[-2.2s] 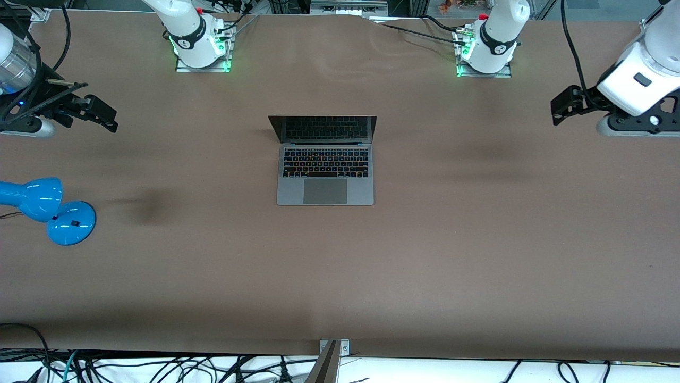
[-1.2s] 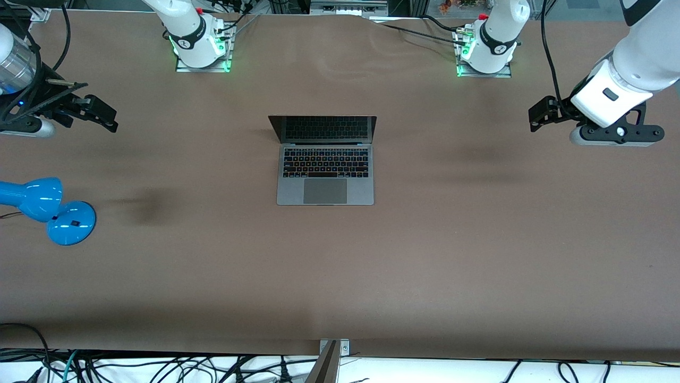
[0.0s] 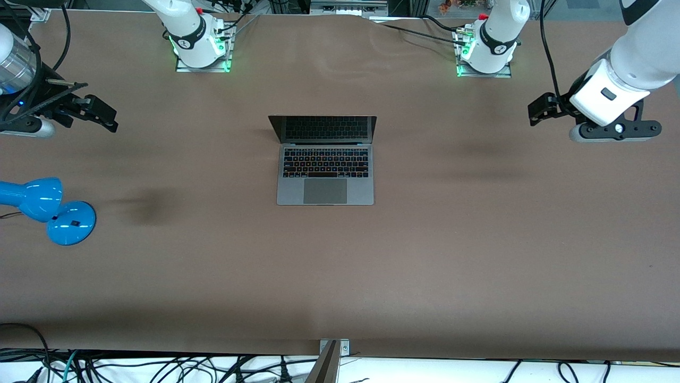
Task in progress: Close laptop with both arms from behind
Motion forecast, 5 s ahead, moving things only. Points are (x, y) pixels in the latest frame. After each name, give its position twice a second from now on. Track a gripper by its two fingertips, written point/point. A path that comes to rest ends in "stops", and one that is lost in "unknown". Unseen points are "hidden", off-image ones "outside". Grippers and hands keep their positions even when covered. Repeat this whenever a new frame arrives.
grey laptop: (324, 161) (324, 161) (324, 161) (324, 161) (324, 161) (324, 161) (324, 161) (324, 163) (325, 169) stops
robot's left gripper: (532, 122)/(575, 120) (473, 107)/(513, 109) (411, 91)/(449, 90) (373, 66)/(410, 62) (361, 74)/(385, 70) (365, 79)/(365, 79) (359, 91)/(359, 91) (358, 104)/(358, 104) (358, 117)/(359, 117) (361, 141)/(361, 141) (364, 165)/(364, 165)
robot's right gripper: (72, 124)/(114, 128) (72, 124)/(113, 128) (79, 125)/(120, 129) (138, 122)/(177, 119) (229, 111)/(263, 107) (279, 96)/(305, 96) (291, 97)/(292, 97) (284, 113)/(285, 113) (282, 137)/(282, 137) (278, 162)/(278, 162) (278, 181)/(278, 181)

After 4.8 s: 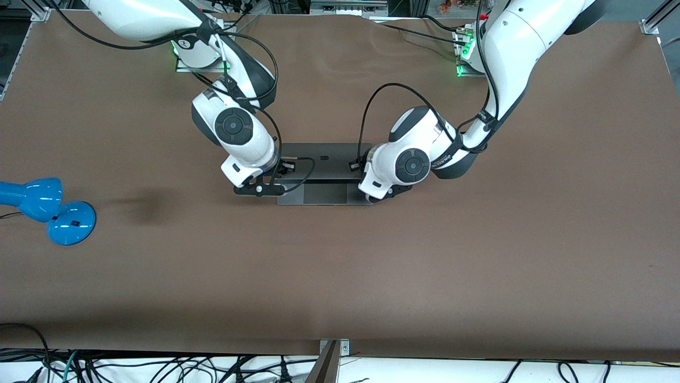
robot's left gripper: (362, 159)/(362, 158) (364, 174)/(364, 174) (363, 182)/(363, 182) (361, 184)/(364, 183) (354, 192)/(374, 184) (382, 179)/(413, 168) (446, 177)/(482, 170) (527, 153)/(569, 147) (543, 133)/(584, 131) (566, 126)/(612, 127) (563, 125)/(610, 127)
robot's right gripper: (278, 175)/(278, 175) (276, 193)/(276, 193) (281, 200)/(281, 200) (284, 204)/(285, 204) (231, 208)/(253, 208) (155, 199)/(190, 202) (105, 186)/(143, 188) (48, 156)/(89, 162) (29, 117)/(73, 123) (36, 128)/(79, 134) (38, 129)/(81, 134)

